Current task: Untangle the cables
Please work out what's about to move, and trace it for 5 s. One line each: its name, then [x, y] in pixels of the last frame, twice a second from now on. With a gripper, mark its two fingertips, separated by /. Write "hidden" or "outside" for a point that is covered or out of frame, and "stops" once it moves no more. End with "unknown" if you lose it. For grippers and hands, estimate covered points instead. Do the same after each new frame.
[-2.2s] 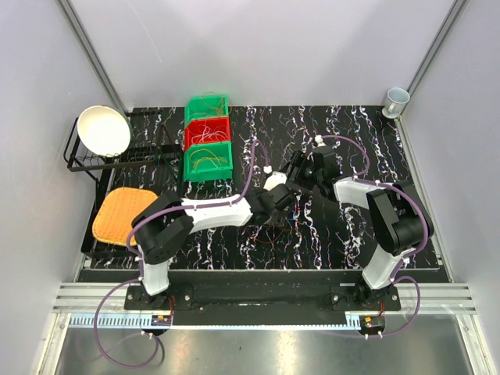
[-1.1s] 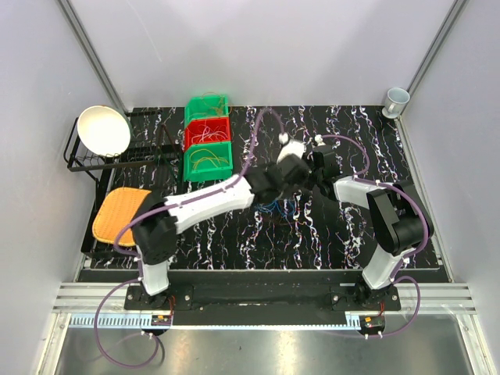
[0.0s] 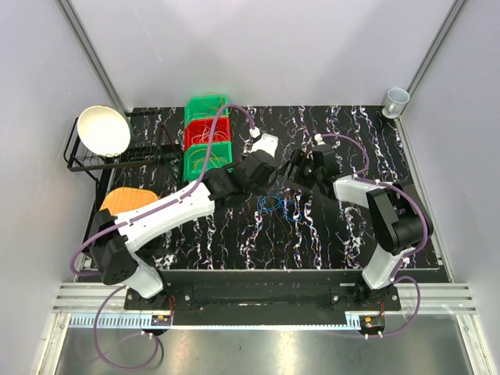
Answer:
brown cable: [264, 207] [228, 190] [178, 185] [204, 222] [228, 232] [239, 241] [244, 236] stops
left gripper: [268, 188]/[265, 189] [238, 174]/[235, 176] [200, 163]/[198, 165] [220, 193]/[216, 195] [224, 212]/[221, 215] [230, 219]/[227, 221] [244, 207]/[234, 210] [251, 197]/[237, 200] [250, 202]/[235, 205] [254, 225]/[236, 227] [254, 229]/[236, 231]
right gripper: [279, 173]/[288, 182] [284, 173]/[294, 181] [284, 167]/[294, 175] [280, 162]/[291, 172] [280, 168]/[291, 178] [277, 171]/[289, 181] [276, 172]/[288, 183] [276, 174]/[287, 184] stops

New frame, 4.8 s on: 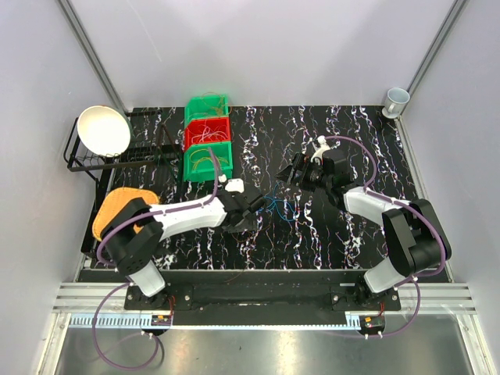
brown cable: [245, 233] [245, 233] [245, 236] [239, 239] [235, 224] [211, 174] [201, 116] [205, 78] [216, 78] [214, 98] [211, 96]
left gripper: [255, 228]/[236, 230] [254, 229]/[235, 232] [247, 233]/[239, 234] [240, 234]/[236, 235] [232, 218]/[229, 219] [213, 177]/[210, 179] [204, 131]/[201, 132] [201, 98]/[199, 100] [211, 100]/[208, 102] [208, 123]/[205, 125] [206, 120]/[203, 122]

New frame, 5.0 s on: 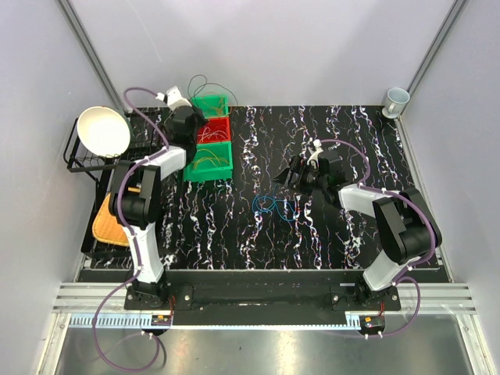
brown cable: [212, 95] [210, 98] [206, 102] [209, 106] stops
left gripper: [205, 120]/[203, 123] [207, 118]/[204, 119] [209, 117]/[205, 117] [216, 118]/[212, 117] [220, 119]/[215, 119] [220, 120]/[215, 119] [215, 118]/[207, 116] [214, 109]/[200, 106] [214, 107]/[193, 104] [214, 109]/[185, 105] [210, 108]/[184, 106]

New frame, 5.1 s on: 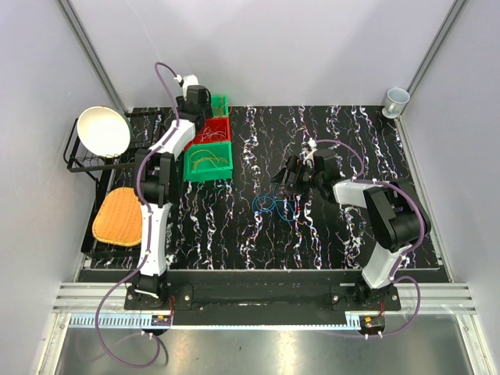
left gripper: [209, 108]/[184, 106] [207, 109]/[186, 108] [205, 111]/[187, 109] [203, 114]/[190, 112] [208, 125]/[197, 124] [210, 124]/[200, 123] [210, 119]/[196, 117] [213, 114]/[189, 110] [221, 137]/[204, 136] [248, 178]/[234, 179] [260, 203]/[248, 204]

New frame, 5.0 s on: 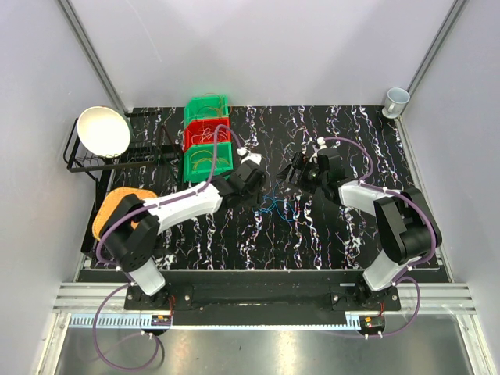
blue cable: [274, 204] [274, 204] [269, 194] [267, 184] [270, 176] [275, 169] [278, 166] [274, 162] [253, 153] [250, 157] [254, 152]
left gripper: [260, 203]/[248, 204] [259, 202]/[255, 203] [257, 180]/[254, 181] [258, 159]/[255, 160] [261, 146]/[258, 148] [264, 135]/[261, 137] [265, 125]/[262, 127] [259, 117]/[256, 119] [206, 100]/[203, 102] [191, 117]/[188, 119] [204, 134]/[201, 136]
right gripper: [277, 176]/[287, 185] [277, 176]/[287, 185] [276, 176]/[287, 186] [276, 178]/[286, 187] [271, 181]/[282, 192] [269, 183]/[278, 195] [273, 187]/[278, 195] [276, 189]/[279, 193] [286, 188]/[288, 190] [292, 171]/[295, 174] [269, 137]/[272, 139]

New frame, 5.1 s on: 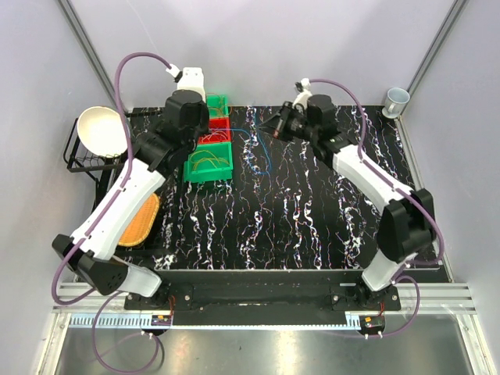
blue cable: [252, 147] [228, 144] [215, 134] [210, 133] stops
left gripper: [203, 133]/[200, 134] [205, 133]/[202, 134] [203, 133]/[200, 134] [205, 143]/[201, 143] [209, 158]/[199, 159] [208, 159]/[195, 160] [209, 159]/[195, 160] [209, 158]/[195, 159] [213, 148]/[199, 150] [217, 139]/[203, 140] [220, 139]/[206, 139]
right gripper: [259, 127]/[262, 129] [224, 128]/[226, 130] [210, 125]/[213, 127] [213, 133]/[216, 135] [216, 133]/[219, 135] [213, 134]/[217, 137] [213, 143]/[218, 146] [217, 145]/[222, 152] [235, 148]/[242, 157] [258, 171]/[267, 178] [263, 177]/[273, 185]

